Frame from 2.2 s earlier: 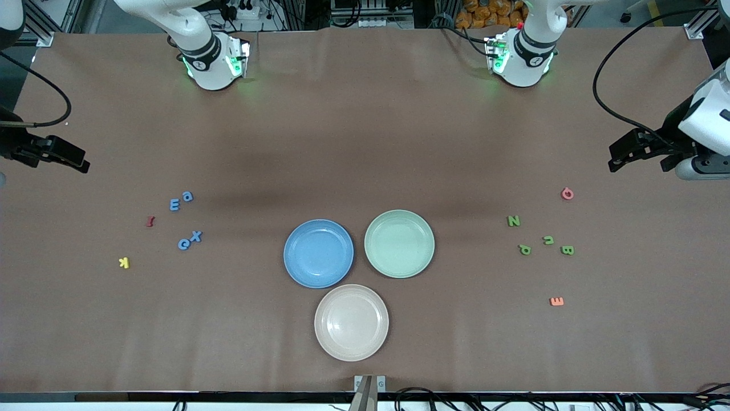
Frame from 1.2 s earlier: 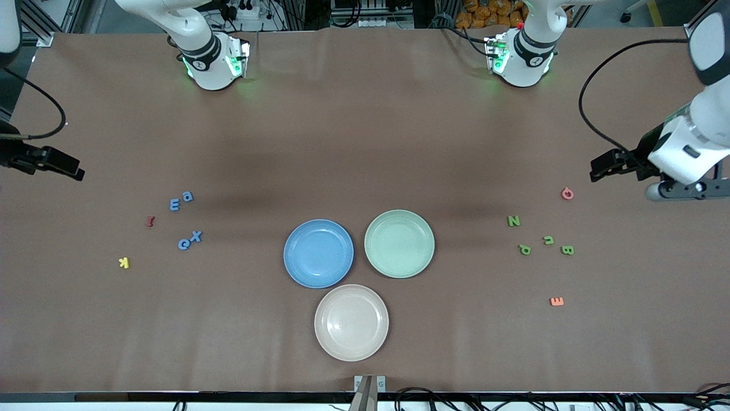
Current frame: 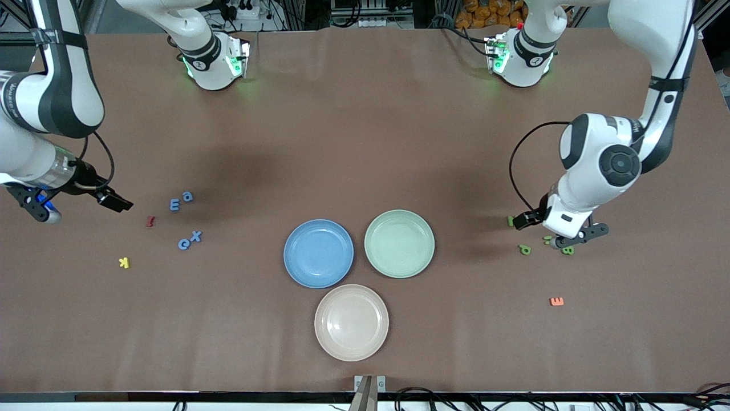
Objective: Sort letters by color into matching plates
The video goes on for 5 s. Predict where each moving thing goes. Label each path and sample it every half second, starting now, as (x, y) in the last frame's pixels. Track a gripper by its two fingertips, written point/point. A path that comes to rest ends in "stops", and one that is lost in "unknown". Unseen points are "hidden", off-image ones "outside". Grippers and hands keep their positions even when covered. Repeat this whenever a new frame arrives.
green letter N: (513, 220) hidden hidden hidden (512, 223) (507, 231) (482, 235) (445, 232) (409, 230) (398, 235) (398, 235)
robot's left gripper: (520, 227)/(549, 217) (505, 220)/(533, 212) (500, 219)/(528, 213) (499, 220)/(526, 214) (506, 221)/(517, 219) (503, 232)/(513, 229) (475, 242)/(485, 238) (424, 237)/(434, 233) (394, 227)/(405, 223) (399, 237)/(422, 228) (454, 263)/(480, 251)
robot's right gripper: (108, 185)/(130, 206) (127, 185)/(145, 207) (136, 189)/(147, 215) (143, 188)/(146, 217) (149, 190)/(146, 219) (158, 192)/(153, 220) (163, 190)/(158, 217) (167, 191)/(163, 217) (172, 193)/(168, 219) stops

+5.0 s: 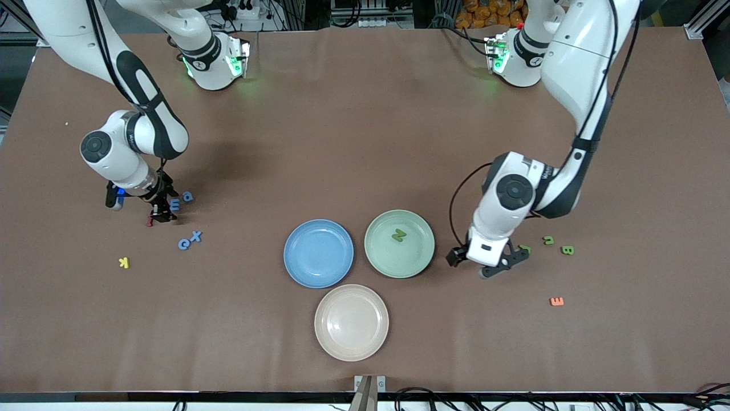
green letter P: (525, 249) hidden hidden (525, 249) (525, 249) (525, 249) (525, 249) (525, 251) (523, 254) (510, 259) (460, 254)
blue letter E: (175, 205) (175, 205) (175, 205) (175, 208) (173, 211) hidden hidden hidden hidden hidden (309, 250)
robot's left gripper: (455, 264)/(481, 251) (487, 261)/(514, 247) (521, 271)/(539, 246) (534, 273)/(540, 244) (525, 271)/(529, 242) (523, 271)/(527, 242) (521, 269)/(525, 241) (522, 266)/(525, 247) (523, 262)/(525, 251) (510, 267)/(512, 257) (457, 264)/(460, 253)
robot's right gripper: (175, 196)/(174, 217) (175, 199)/(175, 214) (174, 202)/(175, 213) (174, 202)/(177, 212) (162, 219)/(168, 228) (161, 236)/(172, 240) (164, 241)/(178, 241) (208, 248)/(222, 244) (260, 252)/(274, 246) (295, 251)/(307, 245) (294, 254)/(319, 239)

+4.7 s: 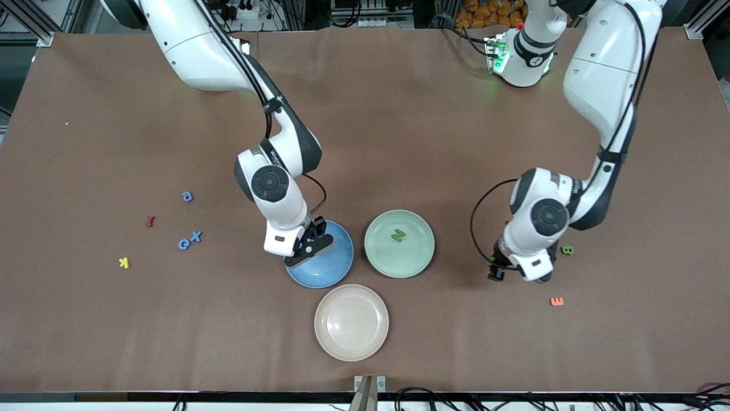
green letter P: (494, 260) (433, 249) (417, 250) stops
robot's left gripper: (492, 268)/(494, 258) (431, 257)/(435, 247) (418, 252)/(423, 241) (418, 259)/(435, 235) (480, 259)/(507, 243) (525, 243)/(557, 237) (523, 232)/(555, 230) (530, 231)/(561, 229) (529, 237)/(558, 236) (529, 239)/(558, 237) (540, 242)/(551, 240)
robot's right gripper: (300, 251)/(315, 242) (288, 257)/(317, 241) (236, 270)/(267, 252) (168, 262)/(198, 242) (161, 240)/(188, 220) (164, 223)/(189, 206) (167, 213)/(192, 197) (169, 207)/(194, 192) (170, 205)/(195, 191) (175, 203)/(194, 193) (177, 203)/(191, 195)

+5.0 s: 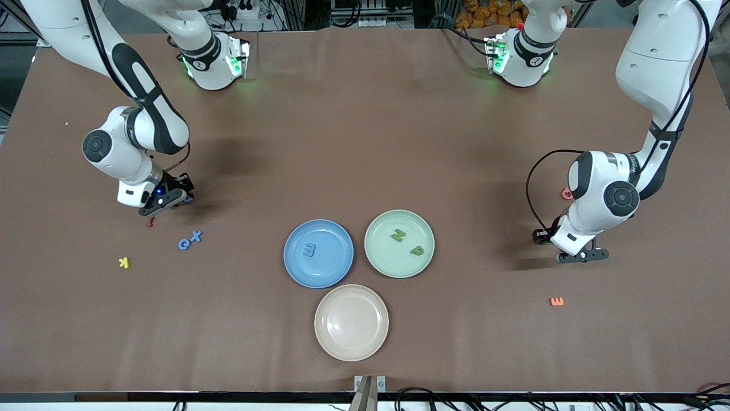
small blue letter g: (187, 196) (186, 199) hidden hidden hidden hidden hidden hidden (315, 256) stops
robot's left gripper: (540, 242)/(551, 241) (535, 244)/(543, 242) (496, 254)/(504, 251) (454, 248)/(461, 244) (422, 244)/(430, 239) (413, 245)/(428, 235) (447, 255)/(472, 240) (516, 266)/(543, 253) (557, 271)/(575, 248) (576, 266)/(585, 238) (565, 268)/(567, 239)
robot's right gripper: (177, 203)/(191, 195) (180, 202)/(189, 196) (181, 201)/(188, 197) (178, 209)/(186, 204) (194, 225)/(203, 222) (246, 238)/(254, 236) (287, 248)/(296, 246) (298, 249)/(315, 246) (263, 256)/(292, 249) (193, 255)/(224, 251) (139, 253)/(170, 256)

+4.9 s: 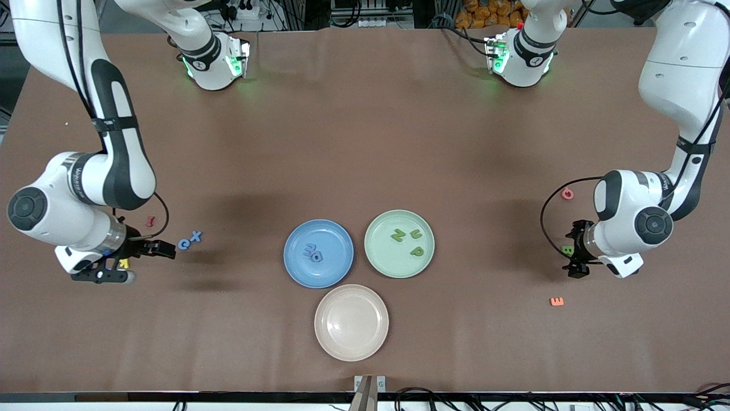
green letter B: (567, 250) (567, 250) (567, 250) (569, 255) (563, 260) (548, 263) (490, 260) (428, 244) (416, 246) (404, 249) (396, 251)
robot's left gripper: (567, 268)/(568, 238) (566, 271)/(567, 241) (566, 272)/(567, 243) (571, 268)/(571, 251) (572, 265)/(572, 256) (553, 272)/(554, 263) (488, 267)/(490, 258) (426, 248)/(430, 240) (418, 255)/(431, 234) (478, 270)/(499, 245) (503, 244)/(534, 226)
robot's right gripper: (141, 254)/(173, 255) (149, 243)/(171, 262) (161, 234)/(165, 265) (174, 237)/(168, 267) (184, 231)/(178, 260) (193, 229)/(188, 257) (195, 227)/(190, 255) (199, 228)/(196, 251) (198, 234)/(197, 248) stops

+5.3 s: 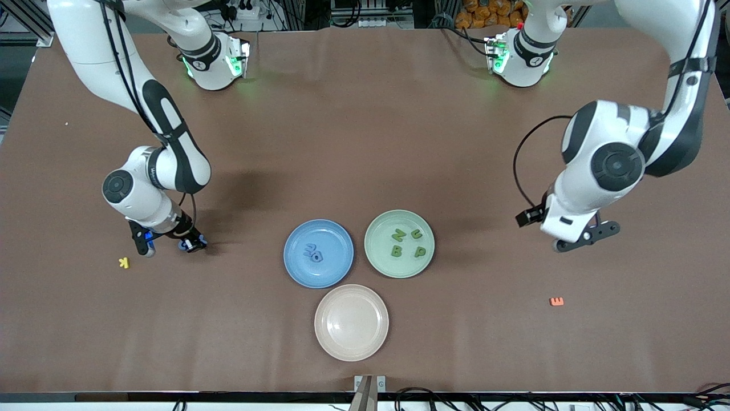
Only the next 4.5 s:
blue letter X: (202, 239) (215, 242) (218, 245) (244, 255) (289, 254) (321, 253) (327, 253) (334, 253) stops
robot's left gripper: (525, 223)/(559, 210) (544, 190)/(580, 182) (583, 177)/(623, 169) (594, 168)/(638, 163) (599, 163)/(645, 160) stops
robot's right gripper: (199, 236)/(203, 246) (210, 239)/(216, 248) (212, 243)/(219, 252) (236, 251)/(244, 259) (282, 253)/(292, 259) (319, 251)/(329, 256) (329, 244)/(340, 249) (317, 245)/(340, 254) (295, 255)/(322, 264) (236, 268)/(266, 272)

